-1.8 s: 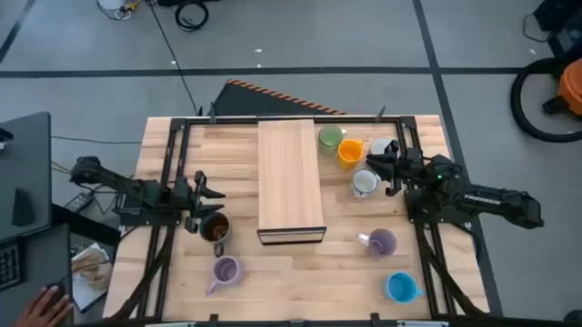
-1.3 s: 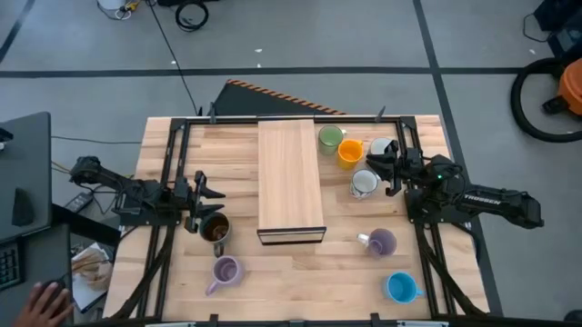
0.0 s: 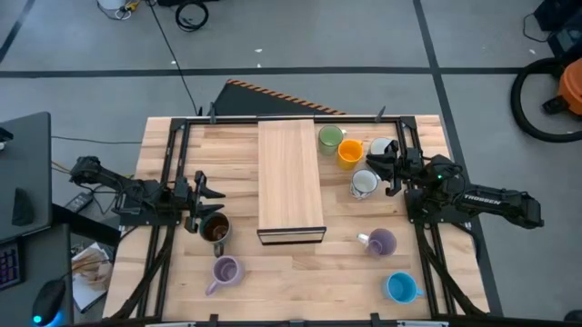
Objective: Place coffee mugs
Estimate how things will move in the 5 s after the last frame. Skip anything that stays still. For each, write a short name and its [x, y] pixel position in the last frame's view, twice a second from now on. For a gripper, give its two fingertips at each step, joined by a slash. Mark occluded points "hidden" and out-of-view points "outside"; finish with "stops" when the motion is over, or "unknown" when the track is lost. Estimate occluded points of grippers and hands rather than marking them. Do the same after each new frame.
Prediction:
robot's left gripper: [226, 197]/[225, 205] [226, 197]/[225, 205] [224, 194]/[222, 202] [219, 187]/[217, 195] [217, 200]/[217, 208] [217, 208]/[219, 215] [221, 223]/[228, 227] [224, 225]/[231, 230] [228, 225]/[237, 230] [223, 222]/[234, 228] [221, 216]/[229, 222]
robot's right gripper: [365, 159]/[366, 156] [366, 159]/[366, 156] [366, 159]/[366, 155] [375, 154]/[374, 150] [371, 155]/[371, 151] [362, 161]/[363, 157] [356, 167]/[356, 162] [351, 169]/[351, 164] stops

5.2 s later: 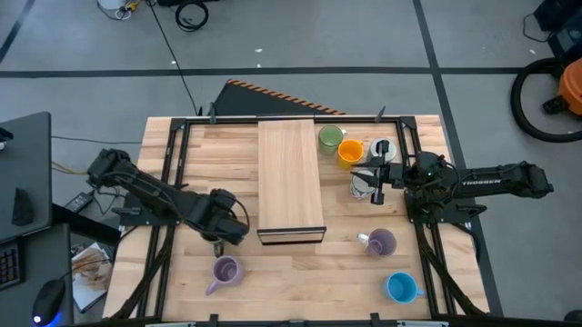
dark gray-green mug: [216, 230] [216, 230] [215, 229] [222, 204] [236, 168] [255, 135] [268, 124] stops
robot's left gripper: [222, 219]/[230, 223] [226, 225]/[235, 228] [226, 224]/[231, 226] [223, 211]/[224, 213] [230, 157]/[231, 159] [249, 134]/[249, 136] [263, 133]/[263, 134] [262, 132]/[262, 134] [261, 132]/[261, 133] [261, 126]/[260, 128] [263, 126]/[262, 128]

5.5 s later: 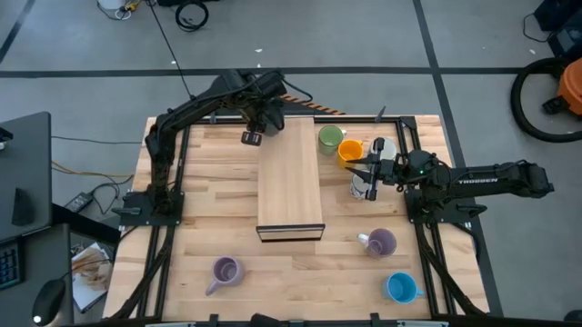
lavender ribbed mug: [226, 272] [226, 272] [226, 272] [226, 272] [226, 272] [226, 272] [226, 272] [226, 272] [225, 269] [223, 224] [237, 194]
robot's left gripper: [266, 121]/[264, 129] [271, 115]/[269, 126] [278, 164]/[278, 176] [255, 212]/[255, 223] [235, 227]/[238, 234] [222, 253]/[228, 260] [214, 259]/[223, 267] [219, 261]/[226, 268] [220, 259]/[221, 260] [219, 212]/[220, 214] [233, 157]/[233, 159]

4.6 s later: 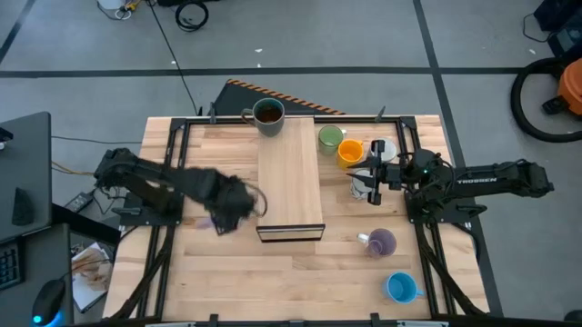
lavender ribbed mug: [223, 213] [240, 189] [258, 165] [266, 155] [269, 154] stops
robot's left gripper: [223, 202]/[223, 203] [233, 147]/[234, 149] [262, 139]/[263, 142] [269, 140]/[268, 142] [271, 142]/[271, 144] [271, 140]/[271, 143] [271, 134]/[270, 142] [274, 127]/[273, 136] [270, 122]/[270, 137] stops

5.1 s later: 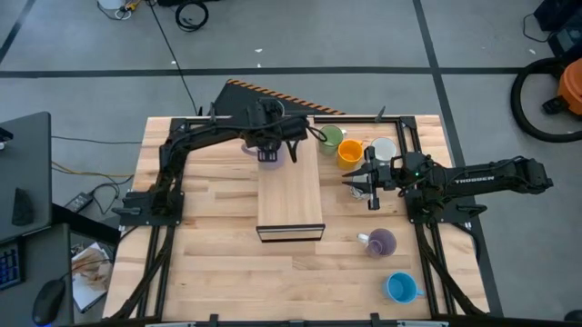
robot's left gripper: [269, 120]/[269, 134] [269, 115]/[268, 129] [272, 115]/[269, 130] [276, 131]/[278, 146] [286, 139]/[287, 151] [284, 153]/[286, 165] [275, 171]/[275, 182] [259, 178]/[260, 189] [249, 174]/[251, 184] [243, 171]/[246, 181] [239, 168]/[242, 178]
robot's right gripper: [342, 182]/[342, 177] [342, 182]/[342, 177] [342, 182]/[342, 177] [341, 181]/[341, 176] [340, 178]/[340, 173] [340, 178]/[340, 173] [340, 175]/[340, 171] [334, 162]/[335, 158] [330, 152]/[331, 148] [343, 159]/[346, 152] [368, 149]/[374, 145]

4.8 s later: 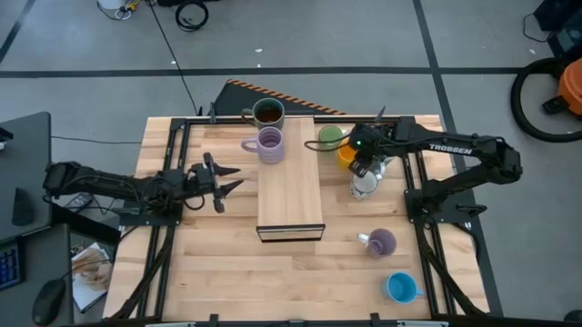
pale teal mug with white interior: [380, 155] [380, 155] [380, 155] [381, 153] [382, 151] [382, 151] [382, 150] [382, 149] [382, 144] [382, 138] [358, 127]
robot's right gripper: [360, 155]/[365, 150] [370, 147]/[377, 143] [368, 154]/[374, 150] [376, 157]/[377, 157] [380, 160]/[380, 158] [384, 159]/[385, 153] [375, 159]/[377, 153] [370, 154]/[374, 147] [373, 151]/[374, 150] [380, 148]/[381, 147] [365, 129]/[366, 128]

